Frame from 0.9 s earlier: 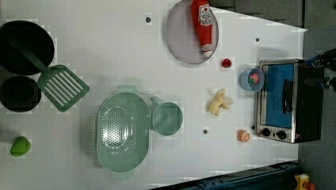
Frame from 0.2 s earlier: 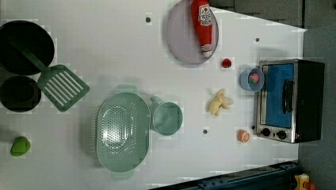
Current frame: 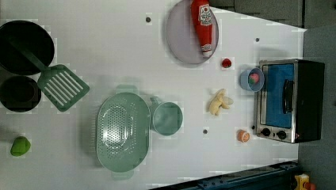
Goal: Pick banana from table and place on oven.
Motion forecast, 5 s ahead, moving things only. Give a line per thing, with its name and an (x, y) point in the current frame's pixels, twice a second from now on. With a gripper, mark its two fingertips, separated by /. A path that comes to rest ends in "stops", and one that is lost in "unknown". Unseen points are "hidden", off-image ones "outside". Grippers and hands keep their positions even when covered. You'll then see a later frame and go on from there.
peeled yellow toy banana: (219, 102) (219, 102) (219, 102) (218, 107) (215, 106) (222, 105) (266, 105) (317, 104) (328, 104) (321, 112) (316, 107)
black robot gripper: outside (230, 94)/(244, 112) (224, 92)/(237, 108) (214, 96)/(226, 111) (211, 98)/(221, 108) (220, 98)/(228, 105) (265, 95)/(275, 104) outside outside (322, 104)/(330, 112) (319, 99)/(328, 106)

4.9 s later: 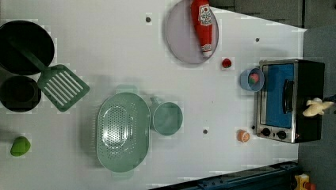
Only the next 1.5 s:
black robot gripper: (320, 101)/(328, 107) (315, 94)/(326, 105) (310, 86)/(323, 102) (305, 79)/(321, 100)

